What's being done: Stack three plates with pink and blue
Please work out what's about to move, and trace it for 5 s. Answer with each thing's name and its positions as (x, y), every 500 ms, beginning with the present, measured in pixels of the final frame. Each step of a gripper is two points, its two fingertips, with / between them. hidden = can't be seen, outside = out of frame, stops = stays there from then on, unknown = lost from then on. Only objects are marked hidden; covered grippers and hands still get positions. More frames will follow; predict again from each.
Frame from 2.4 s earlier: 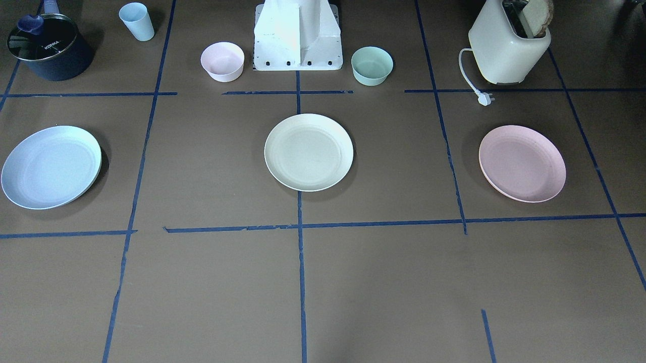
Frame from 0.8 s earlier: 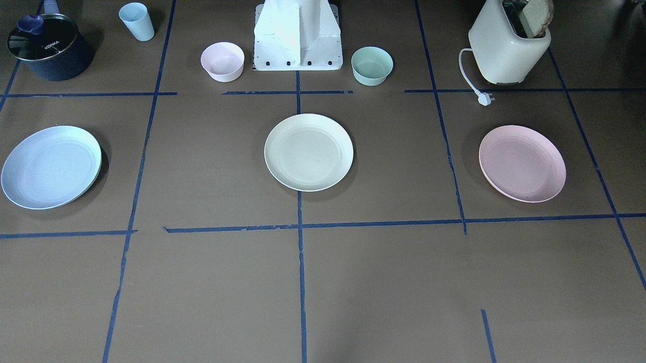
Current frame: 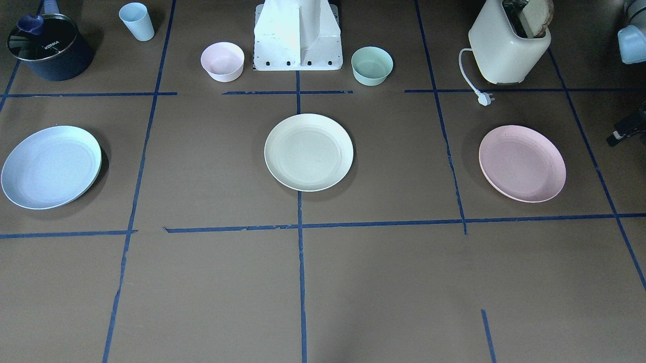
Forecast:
pink plate: (522, 163) (522, 163) (522, 163) (522, 162) (523, 162) (526, 155) (516, 151) (479, 155) (393, 153) (339, 152) (323, 150)
robot's left gripper: (639, 143)/(609, 144) (591, 161)/(564, 164) (574, 162)/(547, 165) (568, 161)/(543, 164) (556, 159)/(552, 159) (558, 149)/(556, 149) (564, 141)/(563, 141) (523, 142)/(522, 143) (417, 142)/(415, 142) (369, 133)/(368, 133) (351, 126)/(350, 127)

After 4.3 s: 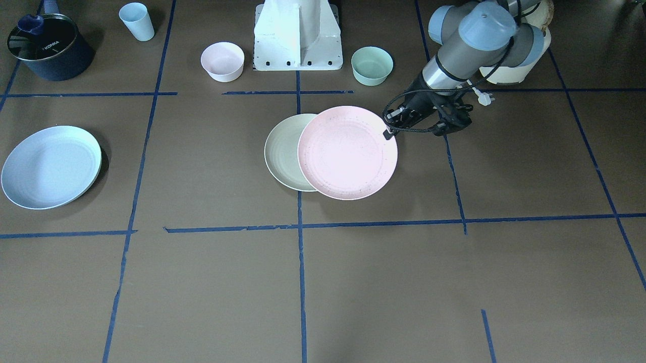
pink plate: (347, 152) (331, 151) (314, 150) (310, 150) stops
light blue plate: (51, 167) (51, 167) (51, 167) (51, 167) (51, 167) (54, 167) (58, 166) (63, 166) (79, 165) (116, 163) (156, 161)
robot's left gripper: (388, 138)/(387, 138) (358, 128)/(356, 128) (350, 127)/(348, 127) (359, 123)/(340, 126) (371, 124)/(345, 130) (374, 121)/(347, 128) (376, 122)/(349, 129) (378, 123)/(351, 130) (413, 134)/(386, 142) (479, 142)/(451, 147) (533, 140)/(502, 141)
robot's right gripper: outside outside outside (10, 161)/outside (18, 161)/outside (24, 163)/outside (21, 165)/outside (17, 165)/(13, 165) (25, 163)/(24, 163) (43, 158)/(41, 159) (115, 157)/(114, 157)

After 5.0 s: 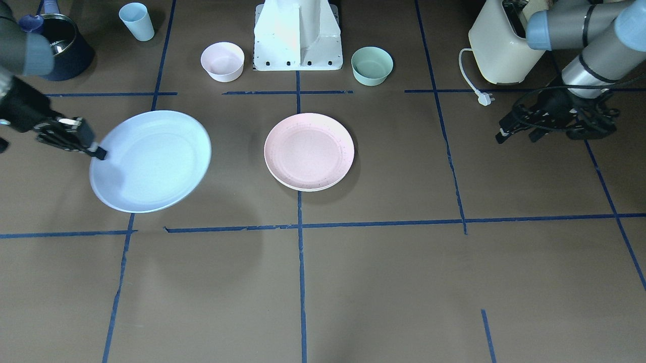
light blue plate: (150, 161) (219, 156) (287, 152) (308, 146) stops
robot's left gripper: (529, 140)/(498, 141) (577, 134)/(545, 131) (599, 130)/(566, 126) (607, 130)/(574, 126) (611, 128)/(578, 125) (624, 125)/(591, 122) outside/(626, 111) outside outside outside outside
robot's right gripper: (107, 157)/(106, 157) (205, 155)/(204, 156) (259, 146)/(257, 146) (267, 139)/(266, 139) (270, 136)/(264, 136) (266, 141)/(235, 144) (193, 153)/(152, 160) (76, 154)/(28, 167) outside outside outside

